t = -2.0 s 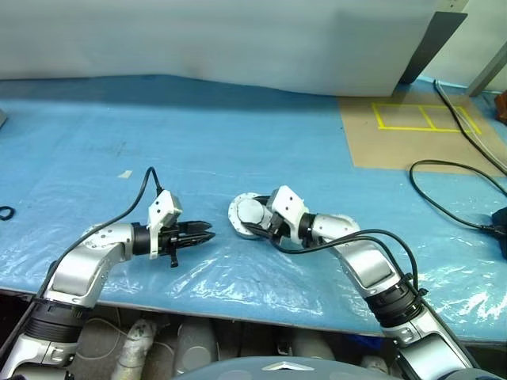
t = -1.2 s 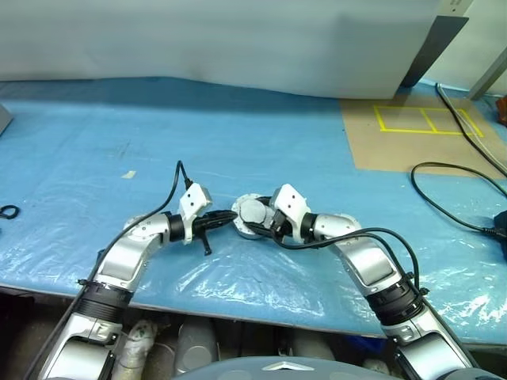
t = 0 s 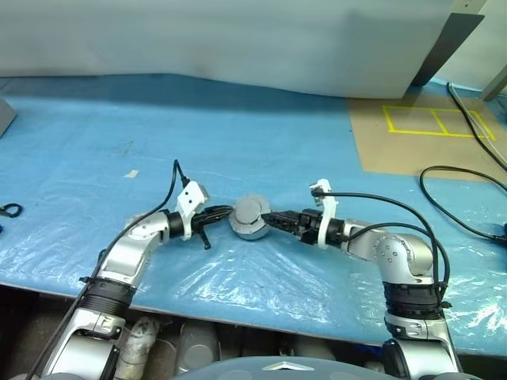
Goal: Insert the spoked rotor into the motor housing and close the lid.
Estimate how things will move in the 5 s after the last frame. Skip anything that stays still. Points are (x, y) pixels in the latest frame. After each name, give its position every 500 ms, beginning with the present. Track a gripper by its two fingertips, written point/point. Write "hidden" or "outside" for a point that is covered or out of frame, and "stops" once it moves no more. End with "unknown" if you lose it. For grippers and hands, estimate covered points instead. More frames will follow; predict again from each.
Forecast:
round silver motor housing with lid: (251, 217) (251, 216) (247, 211) (238, 199) (237, 179) (242, 172) (243, 169) (236, 184) (246, 167) (238, 177) (237, 176)
left gripper: (232, 207)/(234, 210) (229, 206)/(231, 209) (223, 210)/(225, 212) (212, 220)/(212, 222) (220, 209)/(219, 212) (228, 199)/(226, 204) (232, 194)/(230, 199) (234, 206)/(229, 210) (245, 181)/(238, 190) (242, 173)/(236, 184) (242, 170)/(236, 181)
right gripper: (261, 215)/(266, 218) (261, 212)/(266, 217) (259, 205)/(265, 212) (254, 192)/(261, 200) (255, 174)/(261, 184) (260, 168)/(265, 178) (262, 165)/(267, 174) (253, 177)/(260, 185) (264, 166)/(269, 175) (256, 175)/(262, 184) (255, 174)/(261, 183)

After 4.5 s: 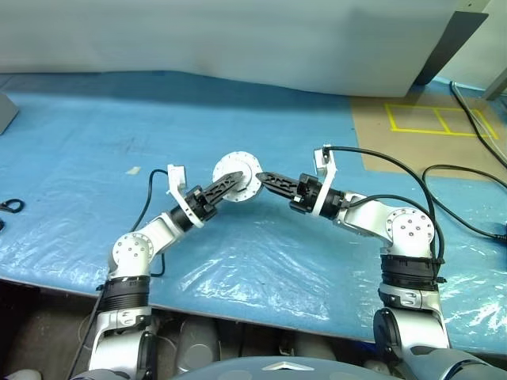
round silver motor housing with lid: (238, 177) (237, 176) (236, 175) (220, 171) (175, 164) (138, 159) (127, 166) (116, 172) (106, 178) stops
left gripper: (242, 173)/(236, 184) (242, 170)/(236, 181) (242, 167)/(236, 178) (225, 162)/(221, 174) (179, 154)/(179, 164) (140, 148)/(144, 158) (152, 160)/(152, 171) (163, 171)/(159, 183) (189, 187)/(185, 198) (226, 178)/(240, 188) (233, 171)/(251, 184)
right gripper: (256, 175)/(262, 184) (255, 174)/(261, 183) (253, 173)/(260, 182) (254, 171)/(260, 180) (252, 169)/(258, 178) (250, 168)/(257, 177) (248, 169)/(255, 178) (246, 170)/(252, 179) (249, 170)/(257, 176) (271, 165)/(285, 164) (276, 165)/(293, 160)

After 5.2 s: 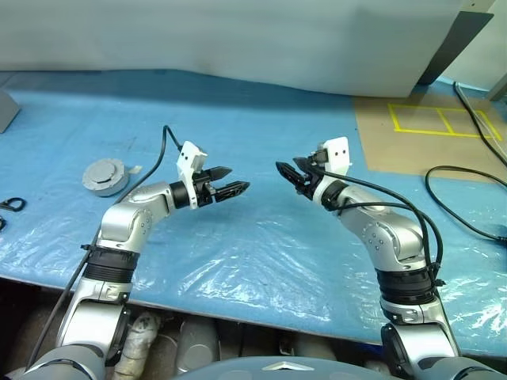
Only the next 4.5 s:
left gripper: (232, 169)/(250, 184) (210, 161)/(232, 170) (188, 152)/(214, 157) (165, 162)/(194, 165) (157, 168)/(188, 169) (165, 167)/(195, 168) (168, 167)/(198, 168) (171, 167)/(201, 168) (171, 172)/(200, 173) (170, 180)/(197, 180)
right gripper: (276, 163)/(293, 158) (282, 163)/(303, 160) (288, 163)/(312, 161) (315, 166)/(340, 165) (326, 168)/(353, 168) (324, 170)/(351, 170) (325, 174)/(351, 174) (326, 178)/(352, 178) stops

